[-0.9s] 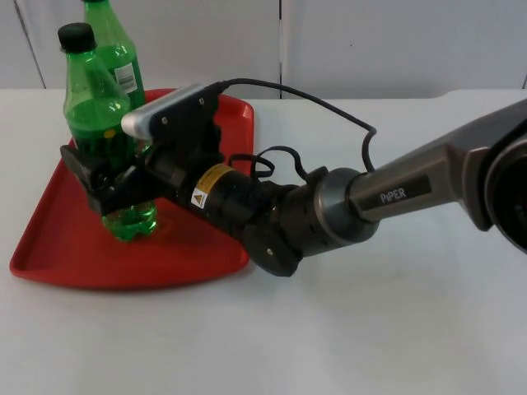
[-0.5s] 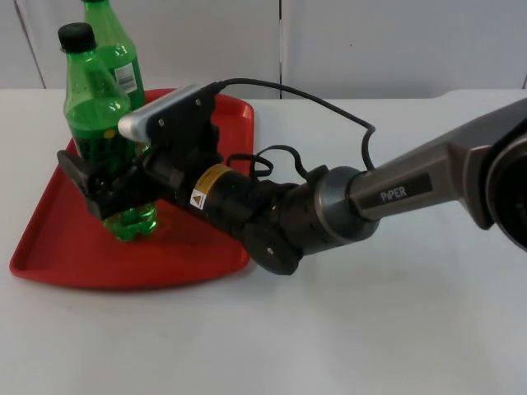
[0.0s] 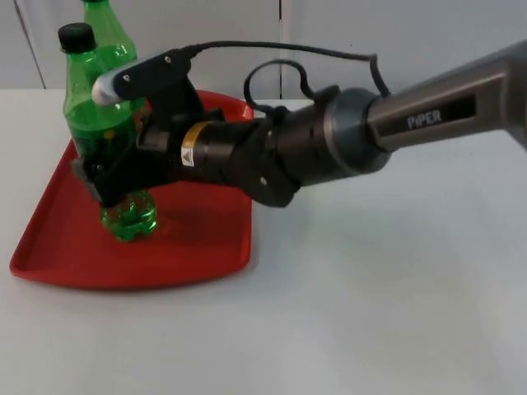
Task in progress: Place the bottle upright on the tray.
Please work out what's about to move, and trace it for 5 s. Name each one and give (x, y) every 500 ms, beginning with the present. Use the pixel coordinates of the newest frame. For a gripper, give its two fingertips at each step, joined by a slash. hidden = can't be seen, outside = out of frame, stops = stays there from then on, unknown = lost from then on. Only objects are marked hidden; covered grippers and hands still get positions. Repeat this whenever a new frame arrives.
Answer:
black robot gripper: (72, 165)/(130, 132) (91, 206)/(153, 160) (149, 257)/(231, 197) (200, 276)/(282, 208) (294, 292)/(371, 206) (388, 307)/(461, 204) outside outside outside outside outside

